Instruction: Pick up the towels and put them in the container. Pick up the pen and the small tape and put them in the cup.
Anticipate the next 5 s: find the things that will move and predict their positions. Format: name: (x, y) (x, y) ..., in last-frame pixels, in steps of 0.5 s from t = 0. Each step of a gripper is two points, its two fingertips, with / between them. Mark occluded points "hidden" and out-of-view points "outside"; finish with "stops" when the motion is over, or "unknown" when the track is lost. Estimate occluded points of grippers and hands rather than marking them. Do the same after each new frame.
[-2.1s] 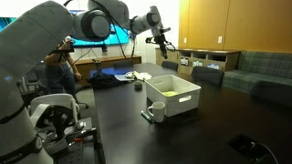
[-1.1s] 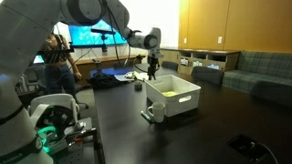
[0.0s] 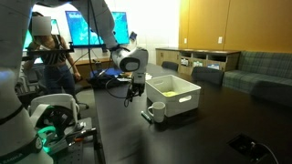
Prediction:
gripper: (131, 101)/(139, 96) (133, 104)/(142, 98) (134, 106)/(143, 100) (136, 109)/(146, 104) (135, 112)/(145, 108) (135, 113)/(146, 110) (137, 115)/(147, 112) (138, 117)/(149, 114) stops

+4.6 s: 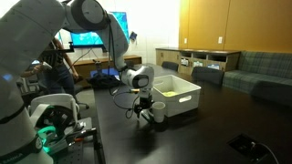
green marker pen: (146, 117) (146, 117) (146, 117) (146, 118) (145, 119) (141, 117) (136, 106) (135, 100) (135, 97) (136, 96) (142, 91)
gripper: (139, 118)/(149, 115) (140, 117)/(149, 115) (140, 117)/(149, 115) (142, 118)/(147, 116) (144, 118)/(146, 117) (140, 116)/(142, 115) (134, 107)/(136, 106) (134, 101)/(136, 100) (134, 98)/(135, 97) (136, 100)/(136, 98) (144, 92)/(144, 90)

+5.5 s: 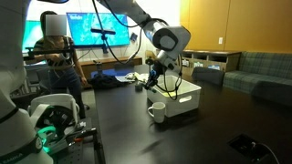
green marker pen: (147, 87) (146, 89) (149, 92) (151, 95) (152, 97) hidden hidden (156, 108) (157, 109) stops
gripper: (146, 90)/(146, 88) (142, 90)/(143, 88) (145, 93)/(146, 91) (147, 93)/(149, 92) (149, 92)/(152, 91) (151, 92)/(153, 92) (153, 96)/(155, 95) (156, 97)/(158, 97) (156, 98)/(161, 97) (154, 99)/(165, 95) (143, 89)/(153, 81)

